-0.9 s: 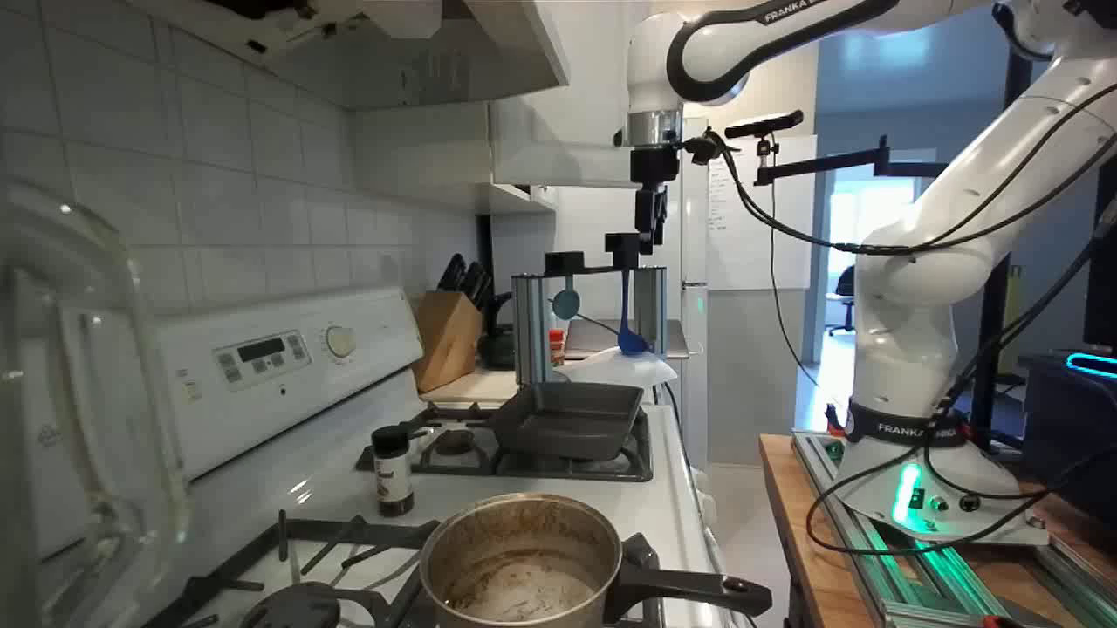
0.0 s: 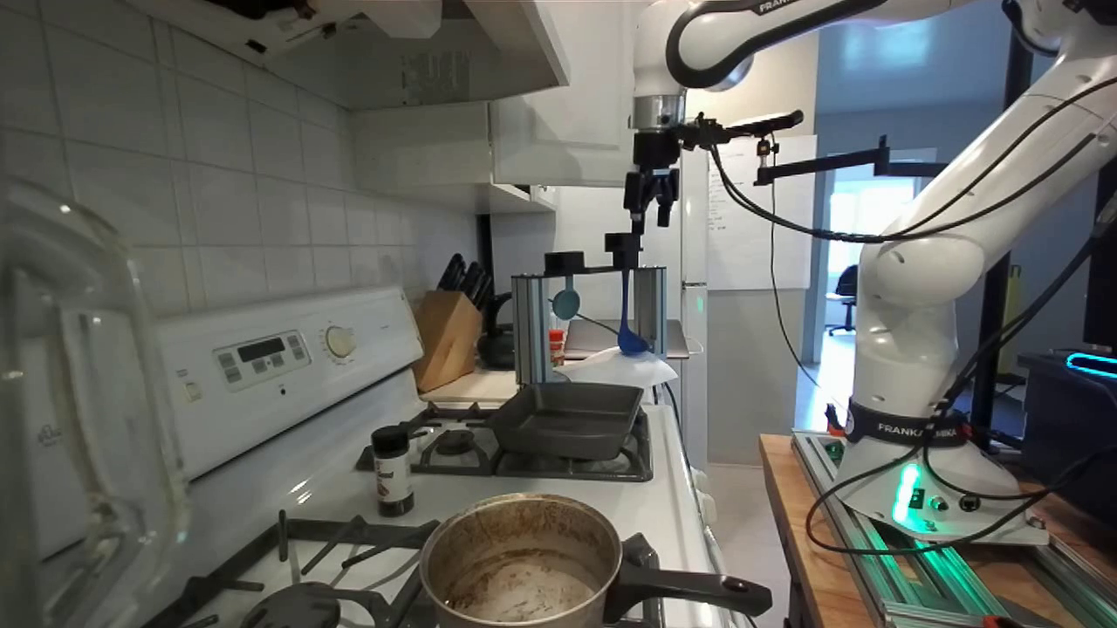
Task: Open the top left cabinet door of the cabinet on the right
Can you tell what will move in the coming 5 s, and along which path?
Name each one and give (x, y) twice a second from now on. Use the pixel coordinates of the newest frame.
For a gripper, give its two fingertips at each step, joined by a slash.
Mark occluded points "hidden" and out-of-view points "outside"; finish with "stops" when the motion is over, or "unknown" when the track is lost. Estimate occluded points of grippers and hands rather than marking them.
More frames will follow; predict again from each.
gripper: (662, 226)/(638, 234) (671, 193)/(637, 196) (671, 174)/(635, 175) (668, 169)/(633, 170) (668, 169)/(633, 170) (670, 167)/(636, 166) (665, 165)/(635, 165) (658, 168)/(634, 167) stops

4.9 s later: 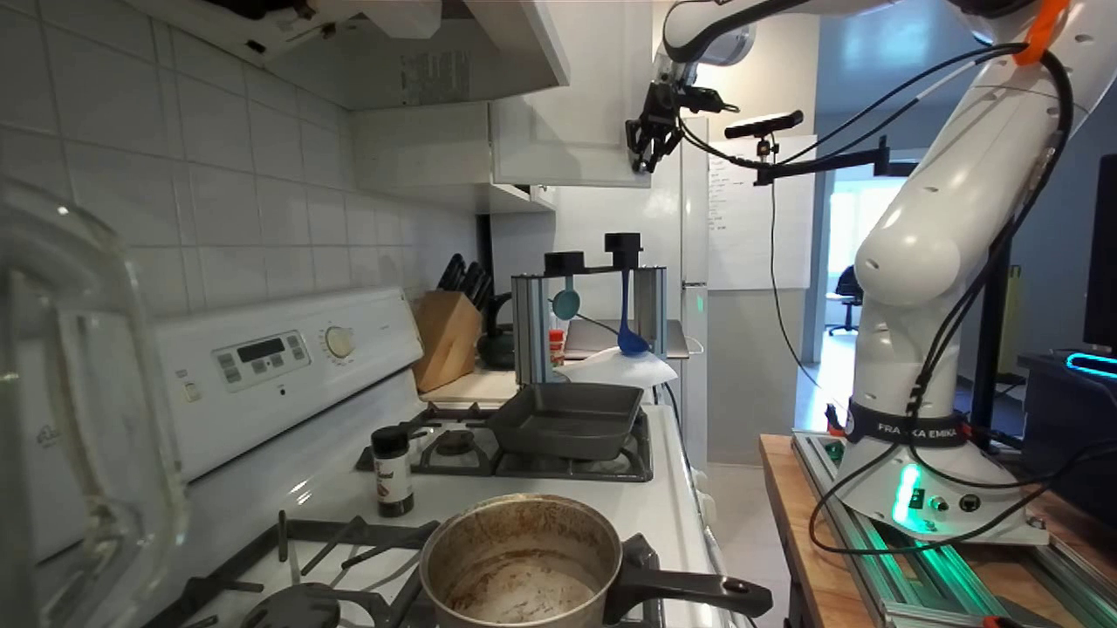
gripper: (649, 171)/(636, 170) (660, 166)/(646, 165) (667, 162)/(651, 160) (669, 159)/(653, 157) (670, 157)/(653, 154) (671, 155)/(650, 152) (692, 152)/(645, 148) (691, 140)/(642, 134) (717, 129)/(666, 128) (735, 117)/(694, 117) (741, 102)/(712, 97)

